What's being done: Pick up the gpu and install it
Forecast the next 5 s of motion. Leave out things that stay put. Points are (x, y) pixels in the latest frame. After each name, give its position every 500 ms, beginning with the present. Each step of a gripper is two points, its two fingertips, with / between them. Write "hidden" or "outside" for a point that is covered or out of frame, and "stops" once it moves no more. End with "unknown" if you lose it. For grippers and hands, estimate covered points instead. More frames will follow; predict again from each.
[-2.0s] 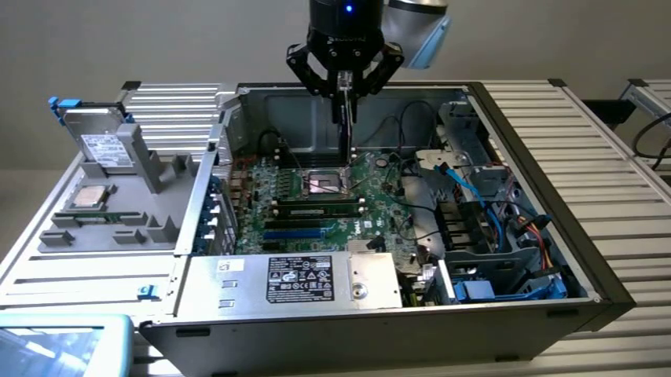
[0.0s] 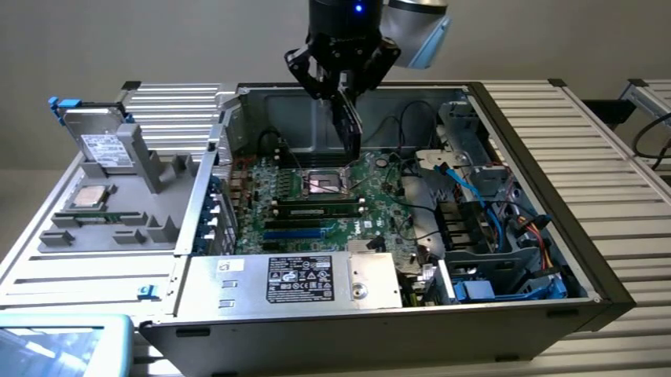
graphics card: (344, 115) (343, 115) (342, 114) (340, 113) (338, 112) (337, 112) (336, 111) (334, 111) (332, 110) stops

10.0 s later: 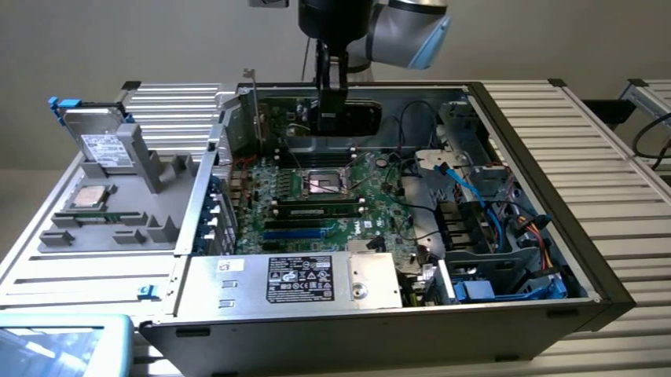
graphics card: (317, 115) (317, 117) (317, 119) (318, 121) (318, 124) (316, 125) (315, 126) (312, 127) (310, 128) stops
gripper: (326, 118)/(327, 126) (327, 121)/(327, 130) (327, 121)/(327, 130) (326, 123)/(327, 131) (327, 125)/(327, 134) (325, 127)/(326, 135) (324, 127)/(324, 136) (321, 128)/(322, 136) (318, 129)/(319, 137) stops

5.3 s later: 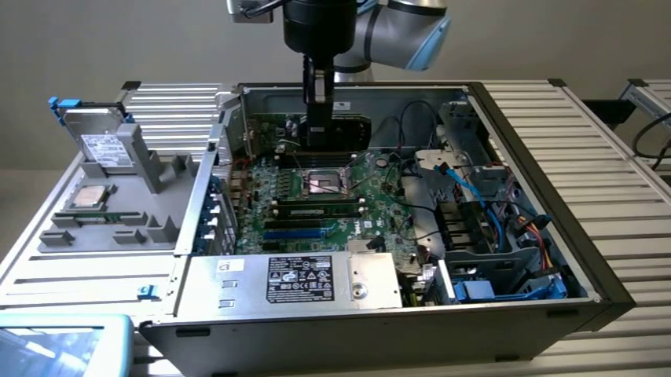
graphics card: (307, 132) (307, 133) (307, 134) (307, 136) (307, 137) (307, 139) (306, 142) (304, 145) (302, 149) (300, 152) (299, 157)
gripper: (317, 133)/(317, 141) (317, 133)/(317, 142) (317, 134)/(317, 143) (317, 137)/(317, 146) (317, 140)/(317, 148) (316, 140)/(317, 149) (314, 142)/(315, 150) (312, 144)/(312, 153) (311, 148)/(311, 157) (310, 153)/(310, 161) (309, 157)/(309, 165)

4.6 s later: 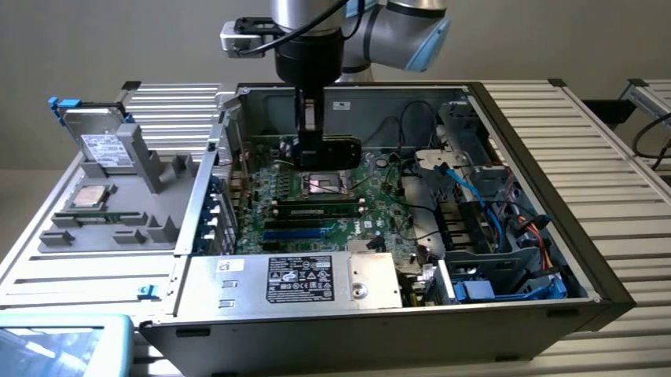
graphics card: (300, 153) (299, 158) (298, 163) (298, 167) (297, 172) (297, 177) (297, 182) (296, 186) (295, 191) (295, 195) (294, 198)
gripper: (310, 154)/(310, 162) (309, 158)/(309, 166) (308, 162)/(309, 171) (308, 168)/(308, 177) (308, 174)/(308, 183) (307, 178)/(308, 187) (306, 181)/(306, 191) (305, 185)/(305, 194) (305, 189)/(306, 199) (306, 194)/(306, 203) (305, 197)/(305, 206)

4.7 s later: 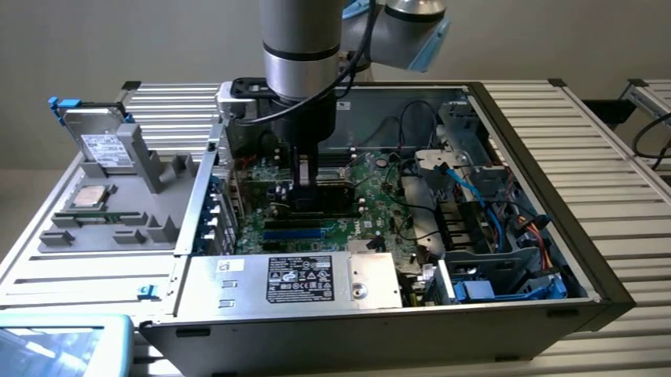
graphics card: (295, 197) (293, 199) (292, 201) (291, 203) (290, 205) (290, 208) (290, 211) (289, 213) stops
gripper: (306, 195)/(306, 205) (305, 198)/(305, 207) (304, 200)/(304, 209) (303, 201)/(303, 211) (302, 204)/(302, 214) (302, 207)/(302, 217) (302, 210)/(302, 220) (300, 212)/(300, 221) stops

